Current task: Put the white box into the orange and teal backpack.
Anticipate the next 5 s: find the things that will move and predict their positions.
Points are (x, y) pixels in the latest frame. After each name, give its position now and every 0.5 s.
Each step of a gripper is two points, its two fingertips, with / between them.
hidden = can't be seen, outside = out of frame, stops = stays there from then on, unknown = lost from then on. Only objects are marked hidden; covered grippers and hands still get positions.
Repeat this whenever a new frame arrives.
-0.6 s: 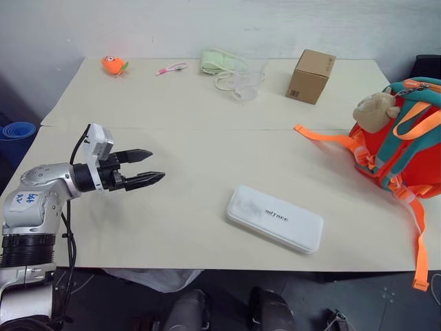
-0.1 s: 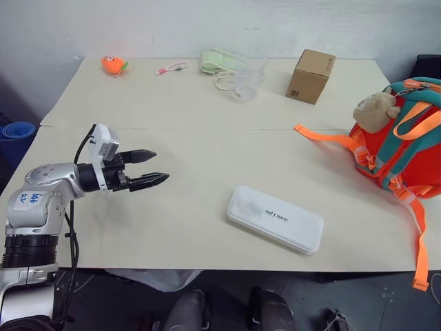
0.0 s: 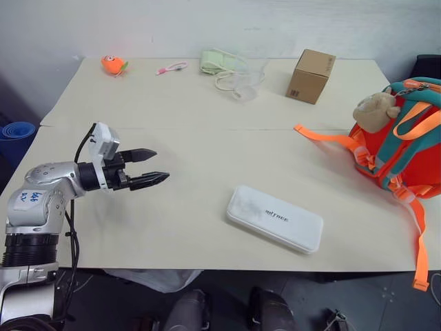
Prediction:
white rectangular box: (275, 219) (274, 219) (274, 219) (275, 222) (273, 219) (264, 212) (253, 194) (239, 151) (224, 131) (222, 102) (242, 92)
orange and teal backpack: (407, 139) (407, 139) (407, 139) (407, 139) (407, 139) (407, 139) (407, 138) (404, 137) (399, 130) (365, 151) (345, 175)
beige plush keychain: (376, 112) (376, 112) (376, 112) (376, 112) (376, 112) (376, 112) (374, 111) (369, 110) (361, 102) (307, 137) (284, 167)
left gripper: (170, 174)/(157, 153) (196, 188)/(188, 178) (222, 203)/(219, 203) (220, 213)/(217, 210) (220, 209)/(216, 203) (237, 204)/(233, 205) (239, 189)/(236, 195) (216, 153)/(214, 159) (207, 136)/(204, 142) (204, 111)/(202, 118) (219, 105)/(217, 112)
right gripper: outside outside (320, 232)/(321, 230) (324, 219)/(325, 217) (325, 220)/(327, 218) (320, 226)/(322, 223) (338, 216)/(350, 213) (382, 146)/(412, 146) (360, 138)/(373, 134) (314, 179)/(321, 176) (315, 222)/(320, 219)

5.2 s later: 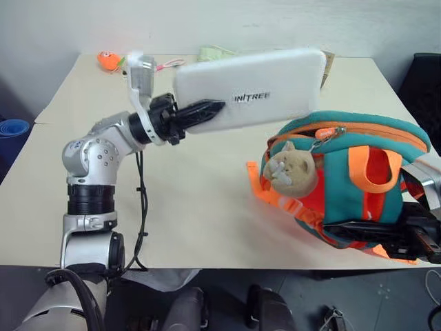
white rectangular box: (249, 90) (272, 112) (295, 134) (293, 136) (294, 140) (319, 142) (312, 144) hidden hidden hidden hidden
orange and teal backpack: (347, 177) (356, 177) (366, 178) (371, 182) (373, 189) (376, 192) (370, 192) (358, 208) (355, 200) (352, 193) (350, 189)
beige plush keychain: (291, 172) (305, 176) (319, 180) (323, 181) (326, 188) (325, 187) (314, 177) (302, 201) (303, 193) (303, 186) (275, 168)
left gripper: (225, 103)/(223, 110) (248, 122)/(247, 121) (271, 141)/(272, 132) (270, 141)/(271, 132) (273, 144)/(276, 134) (303, 146)/(305, 136) (300, 150)/(303, 139) (338, 190)/(342, 179) (321, 195)/(327, 171) (304, 200)/(311, 162) (268, 176)/(272, 153)
right gripper: (322, 227)/(327, 223) (327, 222)/(332, 219) (331, 217)/(337, 214) (334, 220)/(339, 217) (337, 226)/(343, 223) (332, 230)/(338, 227) (333, 237)/(339, 234) (327, 245)/(333, 241) (324, 236)/(329, 233) (320, 227)/(326, 224) (322, 222)/(327, 219)

